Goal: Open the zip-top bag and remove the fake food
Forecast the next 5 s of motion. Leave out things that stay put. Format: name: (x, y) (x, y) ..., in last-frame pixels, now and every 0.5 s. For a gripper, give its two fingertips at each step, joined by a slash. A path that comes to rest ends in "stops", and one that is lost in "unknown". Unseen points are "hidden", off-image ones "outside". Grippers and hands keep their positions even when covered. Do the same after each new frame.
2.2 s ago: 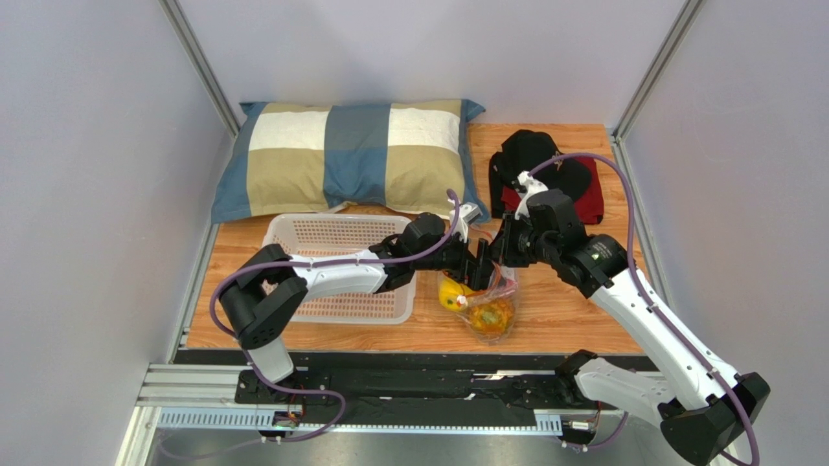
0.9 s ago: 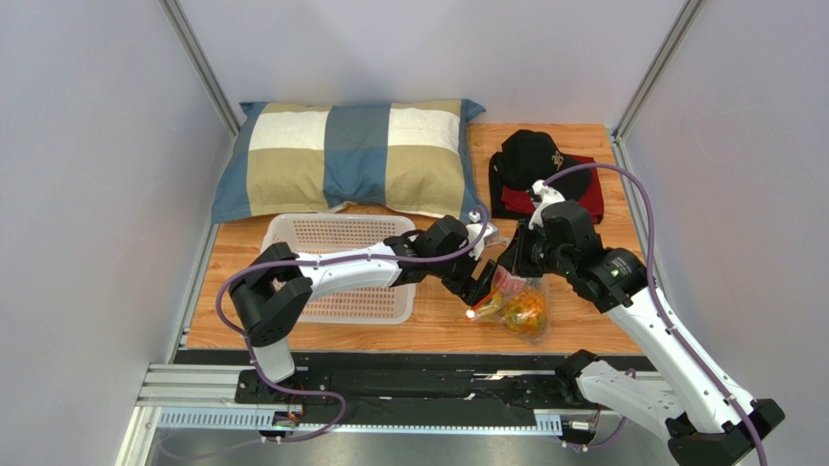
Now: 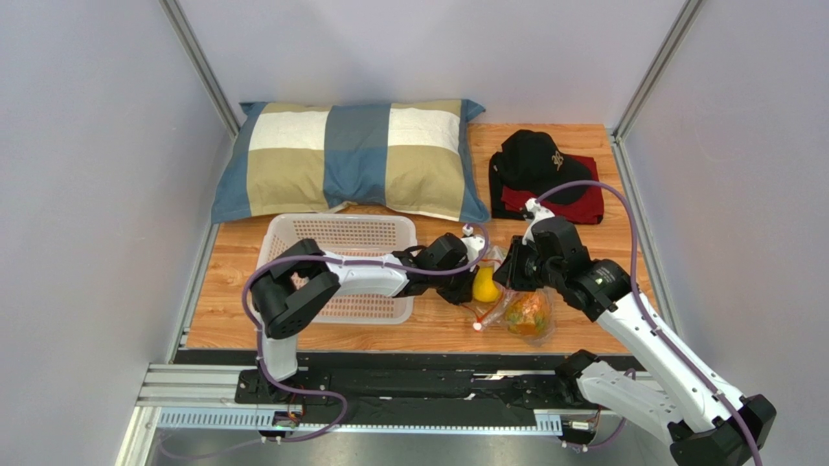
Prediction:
yellow fake lemon: (486, 285) (488, 301) (487, 304) (488, 302) (489, 300) (487, 285) (399, 263) (378, 292) hidden (372, 277) (377, 280)
pink fake peach: hidden (505, 282) (504, 285) hidden hidden (499, 296) (488, 298) (487, 299) (487, 301) (489, 302) (488, 292)
green fake apple: hidden (494, 273) hidden hidden (500, 274) (504, 273) (506, 280) (505, 281) (504, 282) (502, 279) (507, 288)
robot's left gripper: (470, 297)/(471, 298) (467, 280)/(484, 294) (480, 283)/(495, 295) (485, 286)/(505, 301) (495, 283)/(513, 296) (476, 271)/(494, 288) (382, 255)/(409, 262) (351, 280)/(386, 282) (446, 289)/(462, 300) (465, 295)/(491, 314) (477, 290)/(500, 306)
robot's right gripper: (495, 276)/(495, 276) (500, 275)/(500, 275) (497, 276)/(497, 276) (495, 276)/(496, 276) (496, 278)/(496, 278) (512, 277)/(512, 277) (511, 278)/(511, 278) (506, 278)/(506, 278) (502, 280)/(502, 280) (500, 279)/(500, 279) (498, 275)/(498, 275)

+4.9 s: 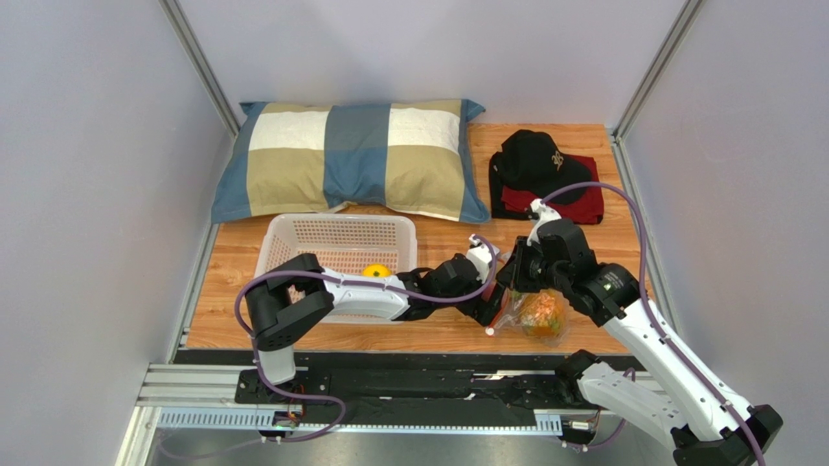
pink fake peach: (491, 295) (481, 280) (410, 268) hidden (346, 252) (356, 252) stops
green fake apple: (508, 289) (506, 288) (505, 287) (505, 288) (504, 291) (499, 290) hidden hidden hidden hidden (491, 300)
fake pineapple: (541, 311) (543, 310) (544, 309) (544, 309) (542, 309) (528, 307) (528, 309) stops
robot's left gripper: (474, 289)/(500, 308) (475, 289)/(488, 300) (399, 256)/(419, 262) (333, 276)/(369, 269) (431, 274)/(438, 276) (485, 295)/(496, 300) (476, 290)/(503, 290) (482, 293)/(505, 288) (488, 290)/(503, 301) (489, 269)/(509, 292) (499, 273)/(502, 276)
robot's right gripper: (498, 277)/(498, 277) (500, 275)/(500, 275) (505, 277)/(505, 277) (504, 277)/(504, 277) (495, 279)/(496, 279) (486, 277)/(486, 277) (489, 277)/(489, 277) (488, 282)/(488, 282) (485, 280)/(485, 280) stops

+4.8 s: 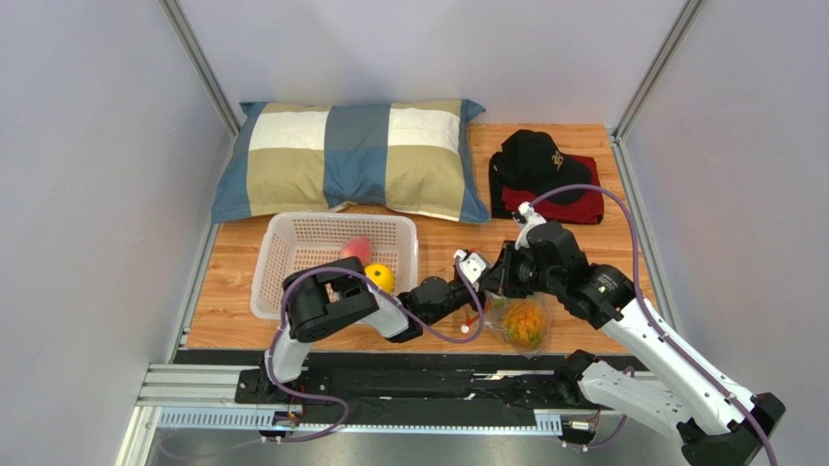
green fake apple: (495, 302) (483, 299) (460, 304) (368, 280) (352, 303) stops
fake pineapple: (523, 317) (528, 309) (535, 306) (534, 306) (533, 305) (526, 304) (523, 302) (523, 300) (521, 302) (514, 305) (522, 313)
robot's left gripper: (496, 270)/(507, 282) (497, 278)/(497, 278) (475, 294)/(475, 294) (360, 255)/(360, 255) (378, 272)/(395, 275) (475, 289)/(479, 293) (500, 297)/(507, 299) (492, 301)/(502, 301) (495, 298)/(512, 300) (495, 303)/(513, 303) (498, 310)/(510, 310)
robot's right gripper: (481, 283)/(481, 283) (493, 273)/(493, 273) (513, 266)/(513, 267) (507, 270)/(507, 270) (500, 273)/(500, 273) (486, 271)/(486, 271) (483, 267)/(493, 269) (549, 255)/(574, 273) (550, 300)/(550, 300) (526, 291)/(526, 291) (513, 277)/(513, 277)

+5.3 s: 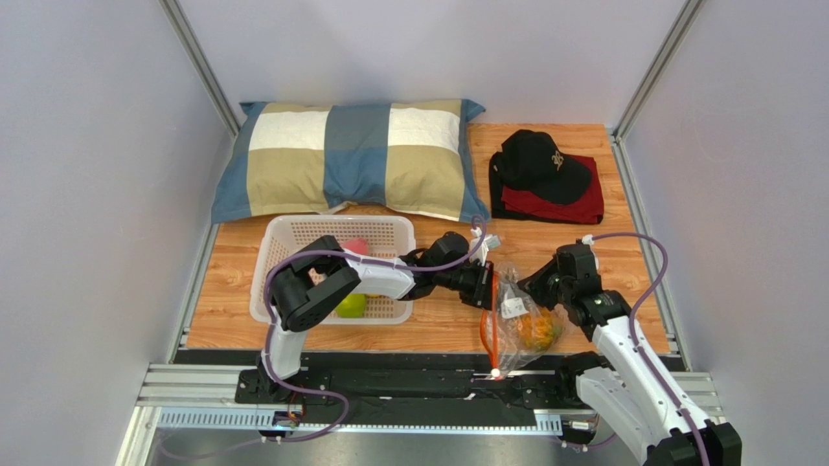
clear zip-top bag with orange zipper: (523, 321) (522, 317) (524, 320) (494, 301) (498, 306) (506, 309) (503, 317) (499, 309) (485, 287) (481, 298) (480, 307)
fake pineapple: (534, 322) (533, 316) (535, 318) (513, 312) (516, 313) (518, 315) (512, 326) (508, 320) (495, 300) (493, 311) (490, 322)
robot's left gripper: (505, 309)/(505, 309) (499, 301)/(500, 301) (502, 318)/(509, 322) (476, 260)/(486, 262) (471, 287)/(471, 287) (476, 312)/(483, 315) (487, 317)/(504, 318) (496, 291)/(514, 293) (474, 267)/(492, 270) (467, 295)/(482, 302) (474, 315)/(492, 320)
robot's right gripper: (518, 284)/(518, 284) (540, 283)/(540, 284) (538, 284)/(539, 285) (529, 285)/(532, 287) (542, 276)/(558, 288) (540, 305)/(551, 315) (530, 314)/(530, 314) (526, 298)/(526, 298) (532, 280)/(532, 280) (530, 323)/(530, 323) (510, 323)/(511, 323)

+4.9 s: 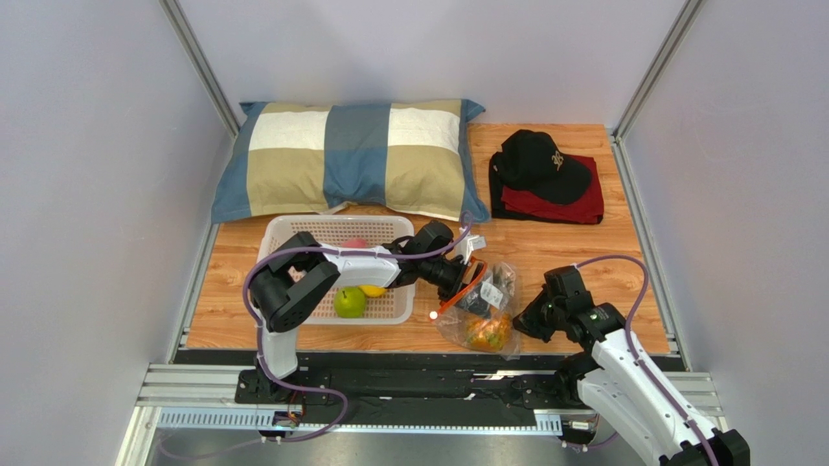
clear zip-top bag with orange zipper: (481, 307) (480, 308) (479, 307) (479, 304) (478, 303) (479, 297) (472, 300) (469, 300) (472, 292) (472, 276) (475, 257)
fake pineapple: (490, 322) (491, 321) (490, 319) (490, 315) (490, 315) (487, 310) (477, 313) (471, 314) (464, 304) (455, 286) (460, 267)
robot's left gripper: (473, 311)/(490, 318) (477, 316)/(495, 317) (486, 311)/(503, 312) (490, 305)/(505, 308) (494, 304)/(507, 311) (490, 294)/(505, 306) (472, 299)/(486, 310) (469, 299)/(482, 309) (457, 291)/(472, 303) (444, 268)/(465, 278) (452, 249)/(474, 254)
robot's right gripper: (511, 323)/(511, 323) (509, 328)/(509, 328) (504, 338)/(504, 338) (509, 330)/(509, 330) (508, 330)/(508, 330) (511, 319)/(519, 323) (525, 274)/(547, 294) (512, 271)/(523, 281) (527, 282)/(527, 282) (521, 270)/(538, 285) (490, 310)/(512, 320)

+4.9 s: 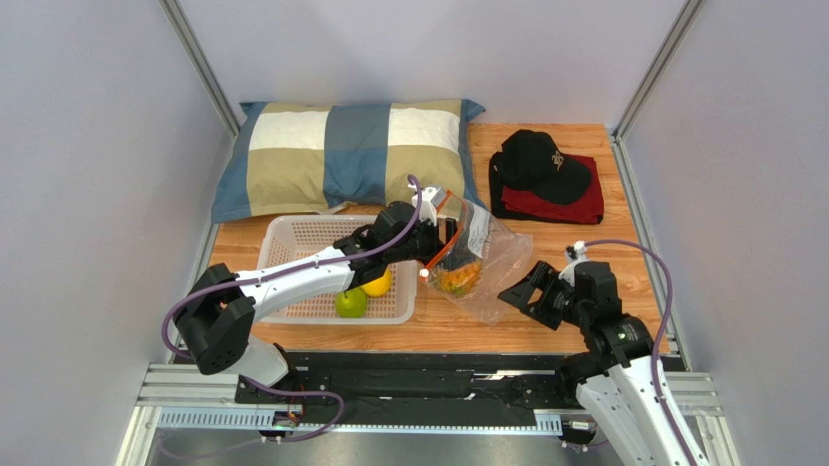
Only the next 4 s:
clear zip-top bag with orange zipper: (475, 258) (475, 252) (486, 254) (506, 259) (526, 271) stops
green fake apple: (351, 303) (351, 303) (351, 303) (351, 303) (351, 303) (319, 304) (313, 303) (308, 303) (306, 303)
fake pineapple: (460, 267) (462, 268) (446, 260) (419, 231) (355, 255) (314, 279) (336, 270) (339, 276) (339, 278)
robot's left gripper: (450, 251)/(472, 257) (455, 253)/(475, 257) (440, 244)/(461, 246) (404, 222)/(428, 225) (337, 249)/(366, 245) (288, 276)/(320, 264) (294, 258)/(332, 247) (359, 260)/(386, 267) (332, 244)/(354, 265)
robot's right gripper: (499, 296)/(520, 309) (472, 322)/(493, 325) (504, 316)/(504, 316) (525, 322)/(525, 322) (522, 324)/(524, 325) (500, 316)/(529, 330) (506, 301)/(535, 315) (516, 289)/(547, 300) (540, 255)/(577, 265)

